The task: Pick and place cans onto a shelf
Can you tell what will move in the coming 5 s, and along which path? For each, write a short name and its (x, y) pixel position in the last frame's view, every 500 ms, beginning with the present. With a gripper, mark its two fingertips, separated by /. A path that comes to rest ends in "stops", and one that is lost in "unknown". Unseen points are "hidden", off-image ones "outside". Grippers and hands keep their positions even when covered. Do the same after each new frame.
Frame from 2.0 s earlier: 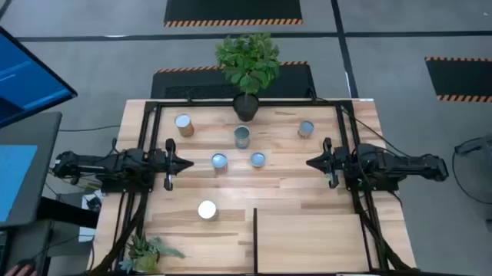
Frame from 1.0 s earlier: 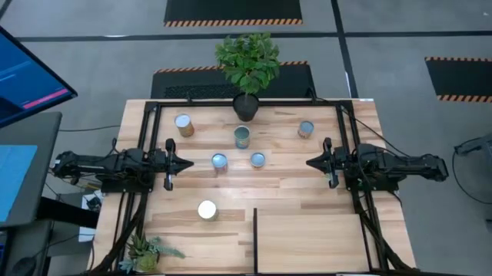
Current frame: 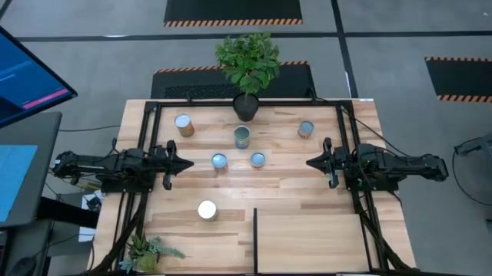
tall orange can: (184, 126) (184, 126) (184, 126) (184, 126) (184, 126) (184, 126) (184, 126) (184, 126) (184, 126) (188, 126) (197, 127)
robot's left gripper: (194, 164)/(194, 164) (193, 156)/(193, 156) (192, 150)/(192, 150) (191, 147)/(191, 147) (181, 132)/(181, 132) (177, 118)/(177, 118) (186, 123)/(186, 123) (190, 121)/(190, 121) (189, 121)/(193, 123) (188, 124)/(195, 127) (191, 125)/(192, 125)
robot's right gripper: (306, 164)/(306, 162) (306, 164)/(306, 162) (307, 162)/(306, 161) (308, 151)/(308, 150) (334, 133)/(333, 131) (330, 134)/(329, 132) (325, 136)/(325, 135) (323, 137)/(323, 135) (319, 138)/(319, 136) stops

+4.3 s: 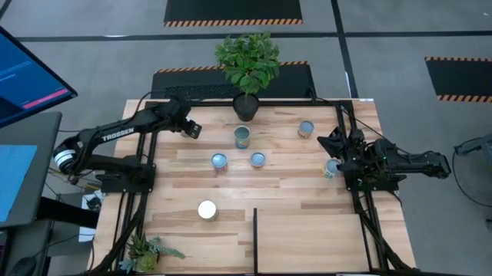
tall orange can: (184, 126) (193, 126) (202, 127) (217, 133) (258, 163) (292, 194) (284, 214) (278, 221) (278, 224) (278, 232) (279, 235)
robot's left gripper: (187, 123)/(194, 126) (188, 124)/(193, 126) (196, 121)/(196, 121) (213, 129)/(213, 129) (257, 154)/(257, 154) (290, 189)/(290, 189) (285, 215)/(285, 215) (281, 219)/(281, 219) (279, 225)/(279, 225) (279, 227)/(279, 227) (282, 226)/(281, 230)
robot's right gripper: (318, 139)/(318, 137) (318, 139)/(317, 138) (317, 140)/(316, 138) (315, 141)/(315, 140) (317, 140)/(316, 139) (317, 140)/(317, 139) (313, 147)/(313, 146) stops

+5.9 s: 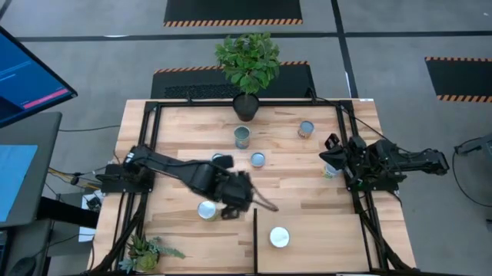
green can with pale lid: (208, 211) (214, 209) (221, 208) (268, 193) stops
red can with silver lid: (220, 163) (220, 163) (220, 163) (220, 163) (224, 162) (243, 157) stops
tall dark-labelled can: (242, 137) (242, 137) (242, 137) (242, 137) (242, 137) (242, 137) (242, 137) (253, 138) (262, 139) (268, 140) (279, 142)
robot's left gripper: (236, 186)/(236, 190) (180, 212)/(181, 216) (208, 203)/(208, 203) (205, 175)/(205, 175) (196, 166)/(196, 166) (222, 161)/(222, 161) (216, 132)/(216, 132) (244, 131)/(244, 131) (242, 137)/(242, 137) (257, 142)/(257, 142) (270, 144)/(270, 144)

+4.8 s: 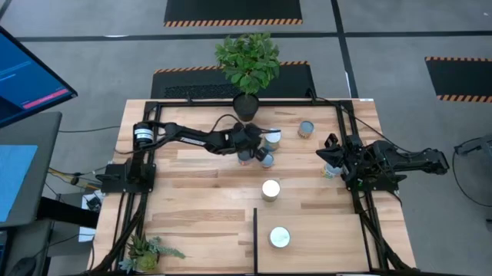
red can with silver lid: (244, 156) (244, 156) hidden (244, 156) (245, 156) (255, 160) (262, 164) (268, 168) (276, 174) stops
short can with silver lid: (266, 161) (266, 161) (266, 161) (266, 161) (266, 161) (272, 162) (275, 163) (281, 163) (290, 164) stops
tall dark-labelled can: (272, 140) (288, 145) stops
robot's left gripper: (260, 139)/(260, 139) (261, 145)/(261, 145) (226, 153)/(226, 153) (222, 147)/(222, 147) (224, 143)/(224, 143) (249, 149)/(249, 149) (250, 151)/(250, 151) (253, 158)/(253, 158) (265, 163)/(265, 163) (231, 153)/(231, 153) (211, 155)/(211, 155)
robot's right gripper: (317, 153)/(316, 151) (317, 153)/(316, 151) (316, 155)/(315, 153) (316, 156)/(315, 154) (316, 156)/(315, 154) (316, 158)/(315, 156) (317, 160)/(315, 158) (316, 160)/(315, 158) (319, 158)/(318, 156) (324, 132)/(325, 130) (314, 120)/(314, 120)

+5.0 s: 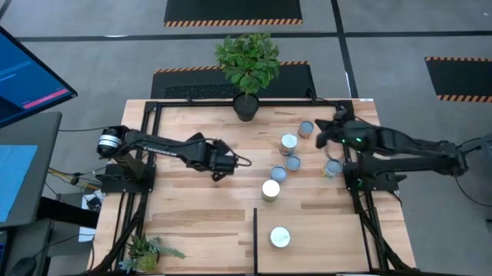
short can with silver lid: (292, 164) (292, 164) (292, 164) (292, 164) (292, 164) (294, 166) (301, 184) stops
tall dark-labelled can: (288, 145) (288, 145) (288, 145) (288, 145) (288, 146) (289, 150) (297, 166) stops
small brown can: (305, 130) (305, 130) (306, 132) (309, 143) (311, 148) (311, 148) (311, 148) hidden (311, 148) stops
robot's left gripper: (211, 155)/(211, 155) (210, 168)/(210, 168) (212, 171)/(212, 171) (214, 170)/(214, 170) stops
robot's right gripper: (314, 120)/(314, 120) (302, 115)/(302, 115) (302, 113)/(303, 113) (302, 137)/(302, 137) (291, 120)/(291, 120) (279, 136)/(279, 136) (285, 157)/(285, 157) (289, 151)/(290, 150) (303, 191)/(303, 190) (298, 229)/(298, 229) (290, 255)/(290, 254)

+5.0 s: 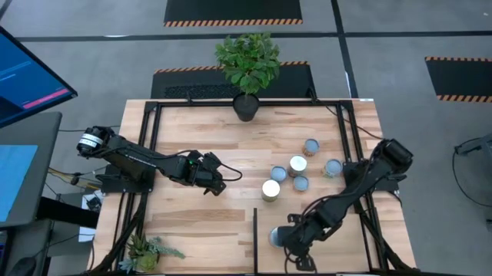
tall orange can: (278, 237) (272, 233) (268, 229) stops
tall dark-labelled can: (297, 166) (297, 166) (297, 166) (297, 166) hidden (297, 166) (296, 166) (296, 165) (300, 160) (303, 199) (294, 237)
robot's right gripper: (290, 255)/(290, 254) (282, 247)/(282, 246) (277, 238)/(277, 237) (292, 210)/(292, 210) (299, 167)/(300, 164) (299, 159)/(302, 149) (300, 160)/(302, 151) (297, 160)/(299, 156) (299, 156)/(299, 156) (313, 190)/(313, 190) (300, 233)/(300, 233)

